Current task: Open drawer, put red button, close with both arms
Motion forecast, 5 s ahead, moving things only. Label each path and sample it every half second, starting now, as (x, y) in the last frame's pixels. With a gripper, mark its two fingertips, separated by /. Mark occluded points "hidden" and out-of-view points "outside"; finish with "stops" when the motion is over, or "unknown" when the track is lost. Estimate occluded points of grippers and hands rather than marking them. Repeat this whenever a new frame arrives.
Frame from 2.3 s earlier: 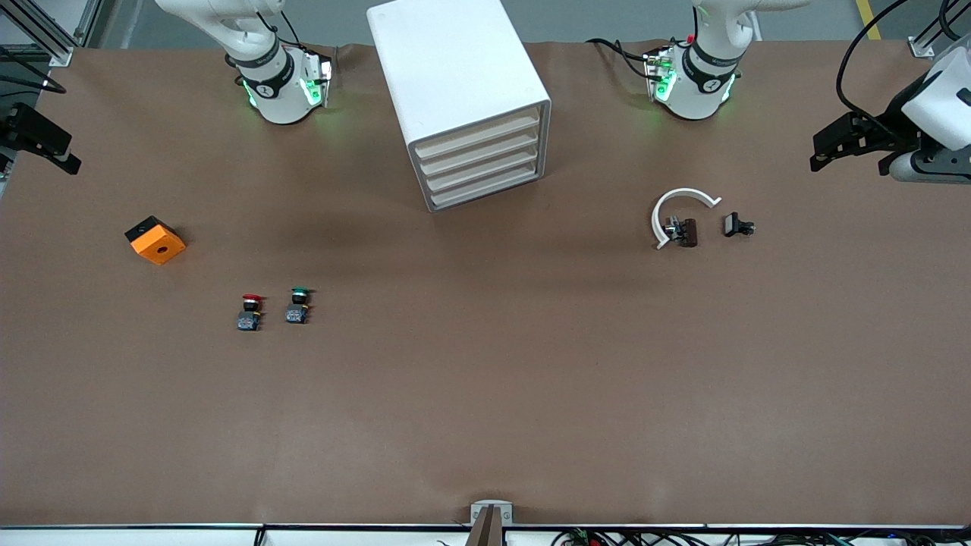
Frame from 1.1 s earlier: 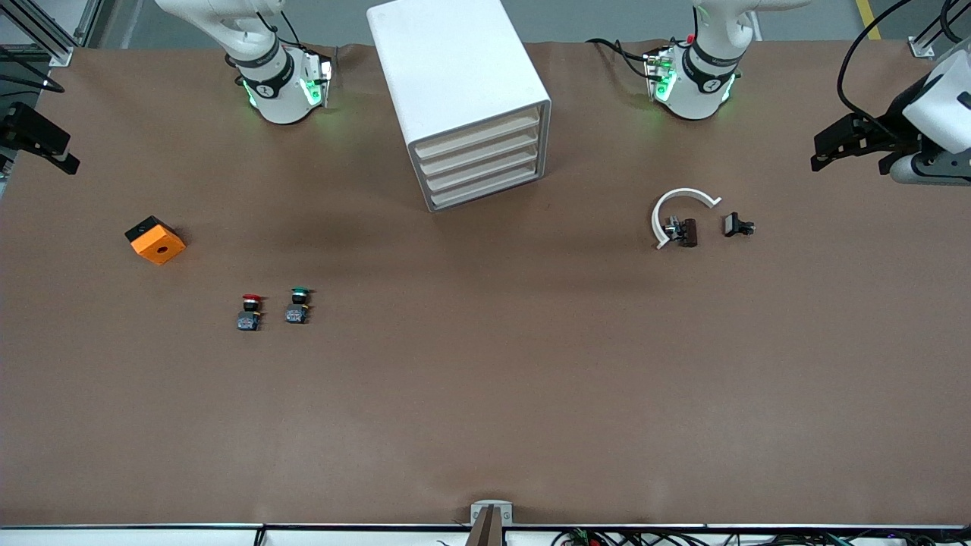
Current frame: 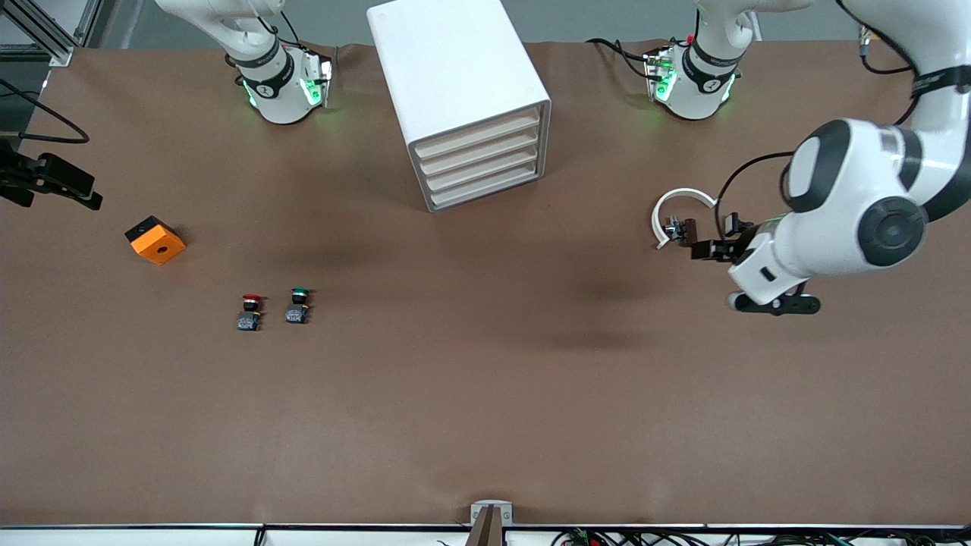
robot's left gripper: (698, 252)/(747, 253) (643, 267)/(688, 259) (601, 271)/(639, 247) (579, 274)/(606, 240) (555, 254)/(571, 214) (535, 233)/(540, 194) (522, 208)/(524, 175) (512, 181)/(513, 152) (505, 152)/(505, 132) (498, 138)/(498, 126) (493, 132)/(493, 127)
robot's right gripper: (34, 202)/(98, 204) (67, 236)/(125, 239) (65, 248)/(122, 252) (91, 263)/(142, 267) (126, 293)/(173, 297) (175, 313)/(218, 315) (205, 318)/(244, 322) (225, 317)/(263, 321) (228, 317)/(265, 321) (233, 315)/(270, 319) (240, 316)/(266, 319)

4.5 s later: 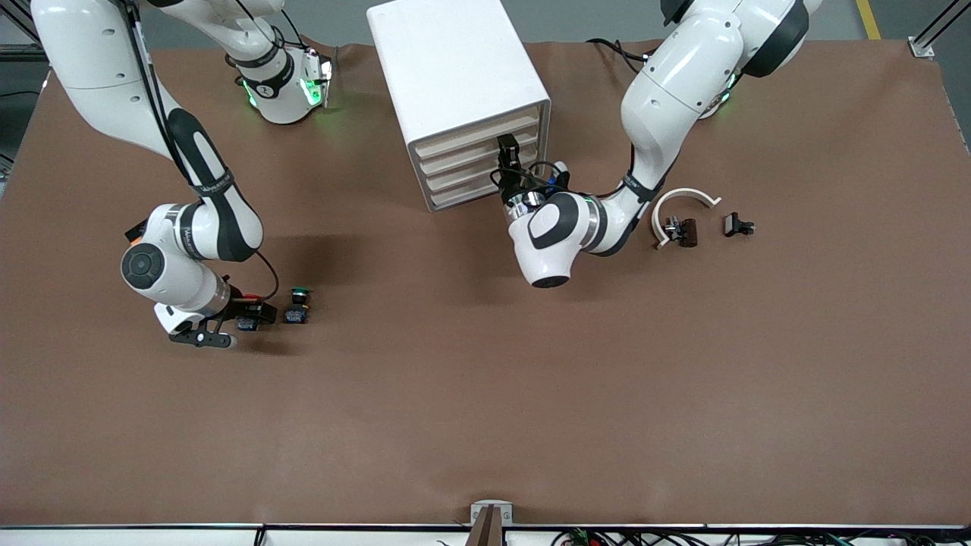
red push button: (250, 312) (250, 312) (250, 312) (249, 315) (242, 313) (240, 298) (247, 273) (266, 228) (318, 192) (389, 180) (442, 181)
white drawer: (478, 150) (478, 150) (478, 150) (479, 155) (483, 163) (487, 172) (492, 181) (497, 190) (501, 195) stops
robot's left gripper: (497, 137)/(497, 126) (493, 132)/(493, 127) (493, 134)/(493, 132) (496, 146)/(496, 143) (503, 165)/(503, 162) (507, 185)/(507, 182) (515, 204)/(515, 201) (522, 218)/(522, 214) (531, 229)/(531, 225) (532, 236)/(532, 224) (535, 249)/(536, 221)
robot's right gripper: (233, 315)/(270, 319) (240, 316)/(266, 319) (245, 317)/(261, 319) (243, 320)/(259, 322) (236, 317)/(252, 320) (227, 310)/(243, 315) (241, 276)/(258, 284) (260, 226)/(276, 237) (301, 190)/(318, 203) (383, 180)/(397, 194) (438, 185)/(449, 199)

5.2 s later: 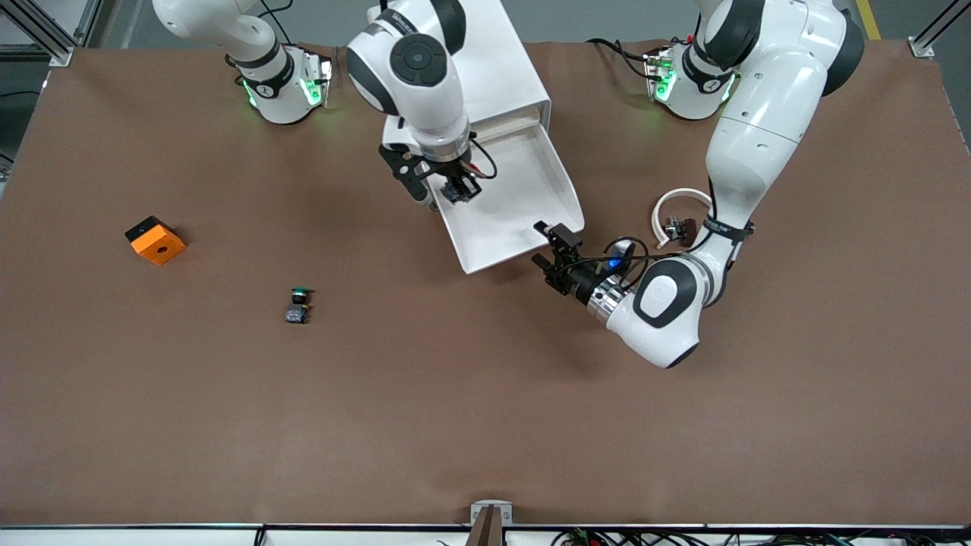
red push button: (463, 182) (484, 190) (505, 199) (510, 205) (511, 212) stops
robot's left gripper: (534, 253)/(536, 224) (538, 259)/(547, 222) (551, 266)/(570, 226) (562, 278)/(592, 245) (552, 295)/(587, 270) (556, 305)/(594, 284) (559, 311)/(598, 291) (559, 313)/(598, 294) (556, 311)/(597, 293) (550, 306)/(591, 289) (540, 287)/(580, 272)
robot's right gripper: (455, 183)/(466, 197) (486, 187)/(497, 201) (491, 201)/(503, 213) (495, 205)/(508, 217) (503, 210)/(515, 222) (503, 210)/(515, 222) (503, 209)/(515, 223) (498, 196)/(526, 226) (497, 201)/(525, 231) (470, 199)/(500, 231) (426, 194)/(463, 225)

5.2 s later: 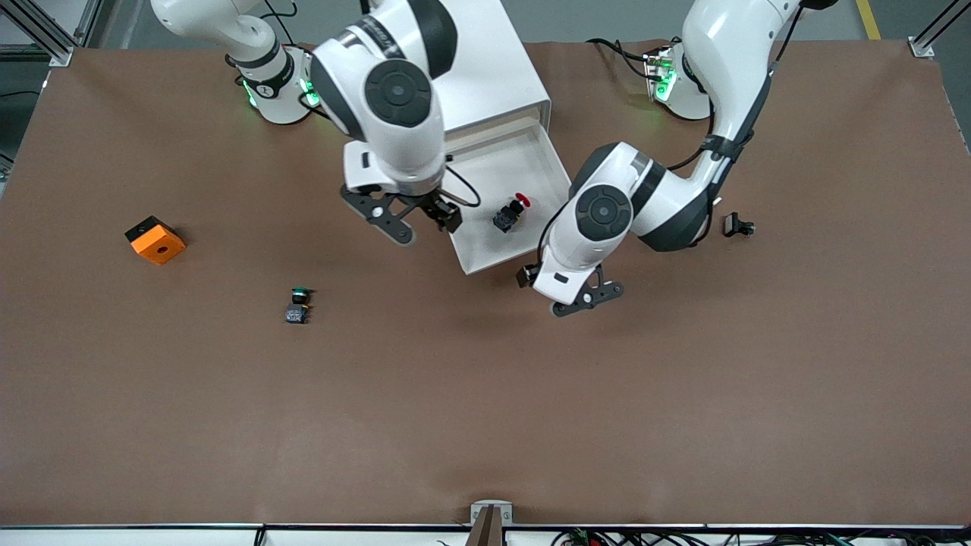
red push button: (511, 212) (511, 212) (508, 210) (499, 196) (490, 181) hidden hidden hidden hidden hidden hidden
white drawer: (502, 197) (502, 197) (501, 195) (495, 186) (488, 174) (483, 164) (480, 156) stops
robot's left gripper: (530, 280)/(570, 266) (513, 268)/(553, 255) (509, 263)/(548, 250) (494, 246)/(533, 232) (481, 225)/(519, 210) (470, 210)/(508, 193) (460, 193)/(496, 176) (451, 181)/(486, 162) (452, 182)/(486, 161) (456, 200)/(489, 177) (511, 253)/(545, 225)
robot's right gripper: (401, 195)/(441, 225) (311, 205)/(359, 228) (201, 228)/(257, 239) (120, 243)/(176, 243) (72, 244)/(133, 243) (40, 242)/(101, 243) outside/(65, 221) outside/(57, 183) (17, 166)/(82, 166) stops

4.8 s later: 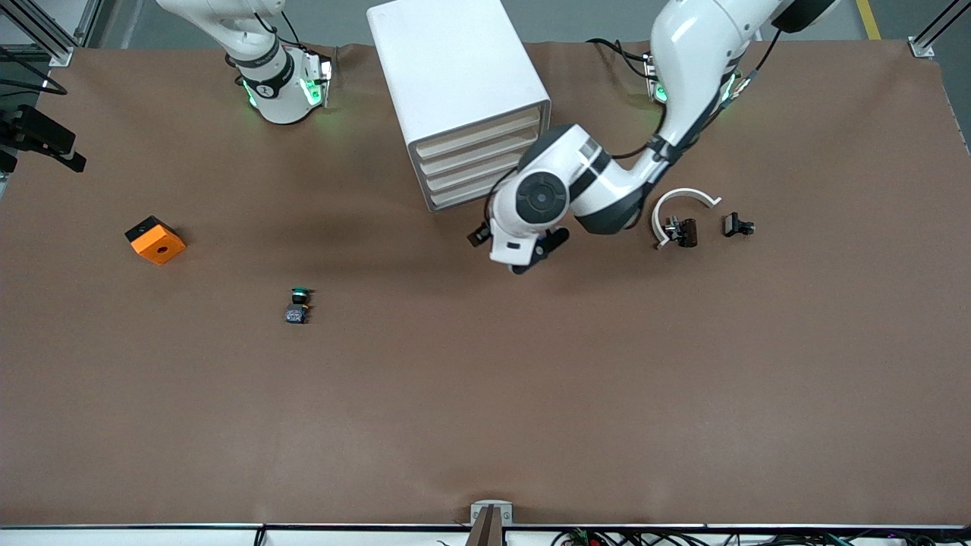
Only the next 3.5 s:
robot's left gripper: (481, 233)/(514, 208) (548, 258)/(586, 231) (642, 219)/(693, 205) (761, 175)/(818, 170) (795, 181)/(849, 178) (814, 173)/(872, 173) (836, 160)/(898, 160) (831, 177)/(893, 177)

